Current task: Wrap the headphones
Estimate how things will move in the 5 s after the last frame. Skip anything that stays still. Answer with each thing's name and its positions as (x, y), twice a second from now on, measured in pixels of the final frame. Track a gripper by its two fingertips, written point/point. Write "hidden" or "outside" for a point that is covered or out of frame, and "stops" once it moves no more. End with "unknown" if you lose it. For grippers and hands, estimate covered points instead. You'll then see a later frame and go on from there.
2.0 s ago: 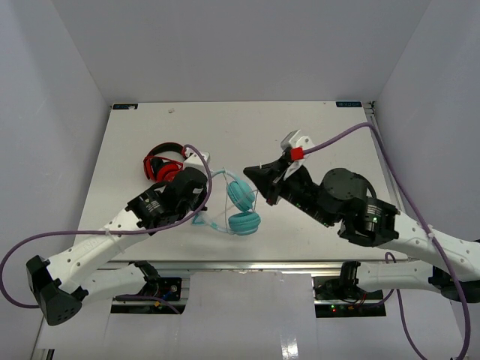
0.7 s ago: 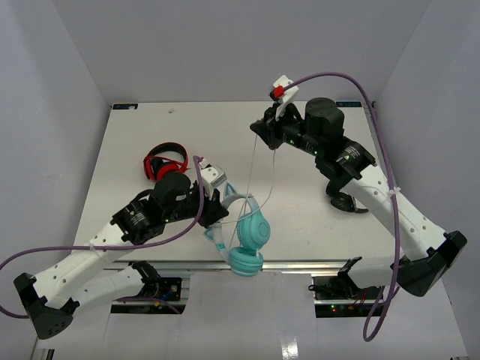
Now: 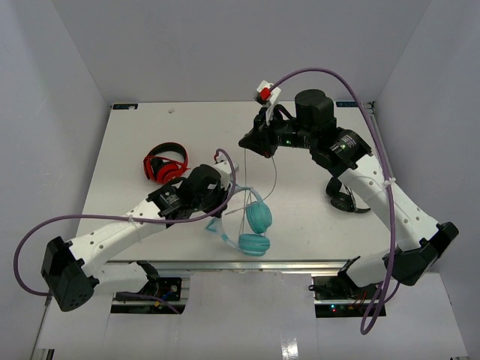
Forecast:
teal cat-ear headphones with cable: (245, 221) (239, 203) (238, 202) (237, 204) (231, 192) (225, 180) (222, 174) (217, 171) (213, 169) (209, 165) (209, 165)
robot's left gripper: (224, 206)/(226, 207) (214, 195)/(216, 196) (210, 194)/(212, 194) (210, 195)/(212, 195) (203, 188)/(205, 188) (199, 180)/(201, 180) (193, 176)/(195, 176) (187, 173)/(189, 172) (184, 173)/(186, 172) (178, 168)/(180, 167) (179, 169)/(180, 169)
robot's right gripper: (238, 143)/(238, 143) (228, 173)/(228, 173) (241, 153)/(241, 153) (235, 143)/(235, 143) (230, 179)/(230, 179) (228, 213)/(228, 213) (234, 225)/(234, 225) (233, 218)/(233, 218) (232, 215)/(233, 214) (235, 219)/(236, 218) (237, 219)/(237, 219)

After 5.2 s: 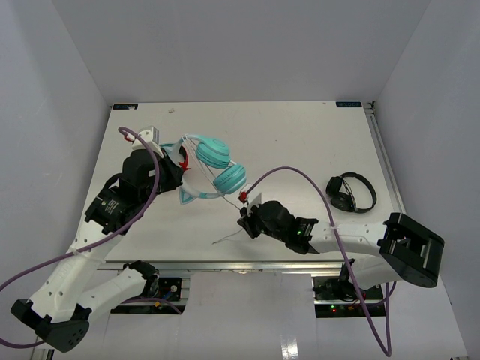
teal cat-ear headphones with cable: (209, 166) (211, 169) (212, 170) (213, 170) (213, 169) (217, 174) (227, 191) (229, 201) (232, 196) (231, 202) (232, 201)
robot's left gripper: (179, 170)/(181, 170) (182, 172)/(184, 172) (183, 173)/(185, 172) (185, 174)/(187, 173) (186, 173)/(188, 172) (187, 174)/(189, 173) (202, 186)/(204, 186) (207, 188)/(208, 189) (208, 184)/(210, 185) (210, 186)/(211, 187) (210, 181)/(212, 183)
robot's right gripper: (238, 221)/(238, 220) (234, 219)/(234, 219) (230, 220)/(230, 219) (224, 220)/(225, 218) (222, 220)/(223, 218) (222, 221)/(224, 220) (237, 190)/(237, 190) (239, 177)/(239, 177) (245, 163)/(245, 163) (250, 172)/(250, 172) (246, 169)/(246, 169)

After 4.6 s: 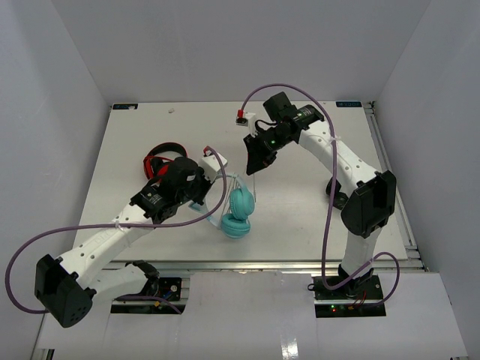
teal cat-ear headphones with cable: (230, 204) (233, 200) (231, 197) (227, 201) (226, 202) (227, 200) (231, 197) (233, 193) stops
robot's left gripper: (209, 186)/(210, 187) (210, 180)/(211, 182) (209, 176)/(211, 177) (203, 181)/(205, 183) (200, 186)/(202, 188) (201, 185)/(203, 186) (204, 187)/(206, 188) (204, 185)/(206, 185) (202, 184)/(204, 184) (202, 187)/(204, 187) (201, 187)/(203, 187)
robot's right gripper: (248, 172)/(248, 172) (244, 168)/(244, 168) (239, 162)/(239, 162) (231, 170)/(231, 170) (226, 177)/(226, 177) (218, 181)/(218, 181) (217, 178)/(217, 178) (211, 184)/(212, 184) (217, 188)/(217, 188) (222, 191)/(222, 191) (224, 194)/(225, 194)

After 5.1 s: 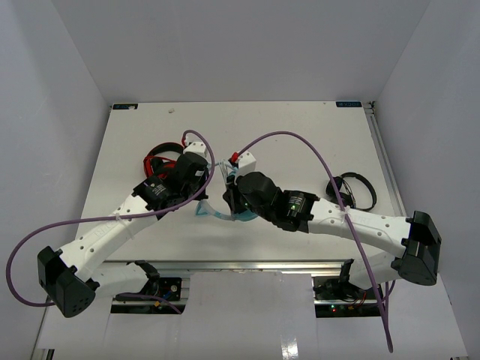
teal cat-ear headphones with cable: (230, 191) (230, 188) (231, 184) (232, 184) (234, 183) (237, 184) (238, 184) stops
robot's left gripper: (201, 187)/(203, 187) (202, 185)/(204, 185) (202, 180)/(204, 180) (203, 180)/(205, 180) (206, 180)/(208, 180) (207, 180)/(209, 180) (207, 179)/(209, 180) (207, 179)/(210, 180) (208, 181)/(210, 181) (215, 182)/(217, 182) (216, 181)/(218, 181)
robot's right gripper: (224, 196)/(226, 195) (225, 201)/(229, 199) (230, 205)/(238, 200) (245, 202)/(253, 198) (237, 186)/(244, 182) (239, 160)/(247, 157) (231, 163)/(238, 160) (232, 163)/(235, 162) (229, 165)/(229, 165) (233, 174)/(237, 172) (235, 173)/(240, 170)

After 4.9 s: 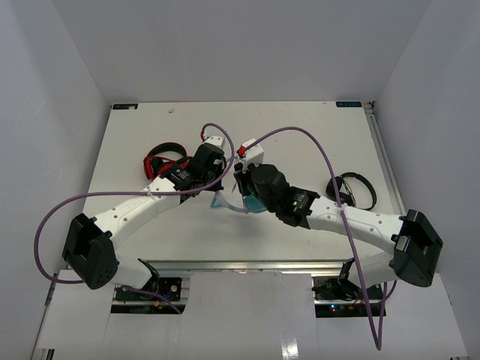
teal cat-ear headphones with cable: (241, 184) (241, 182) (241, 178) (243, 170) (236, 160) stops
robot's left gripper: (216, 181)/(218, 181) (215, 180)/(217, 180) (220, 177)/(221, 177) (220, 170)/(221, 170) (214, 161)/(216, 160) (210, 162)/(212, 161) (209, 162)/(214, 161) (207, 162)/(217, 160) (197, 155)/(217, 150) (186, 142)/(207, 138) (193, 173)/(210, 179)
robot's right gripper: (235, 173)/(239, 171) (235, 178)/(243, 173) (262, 190)/(271, 186) (267, 191)/(276, 187) (268, 191)/(277, 188) (268, 191)/(278, 188) (269, 191)/(279, 187) (270, 191)/(280, 188) (268, 193)/(278, 190) (246, 185)/(266, 176) (257, 197)/(280, 188)

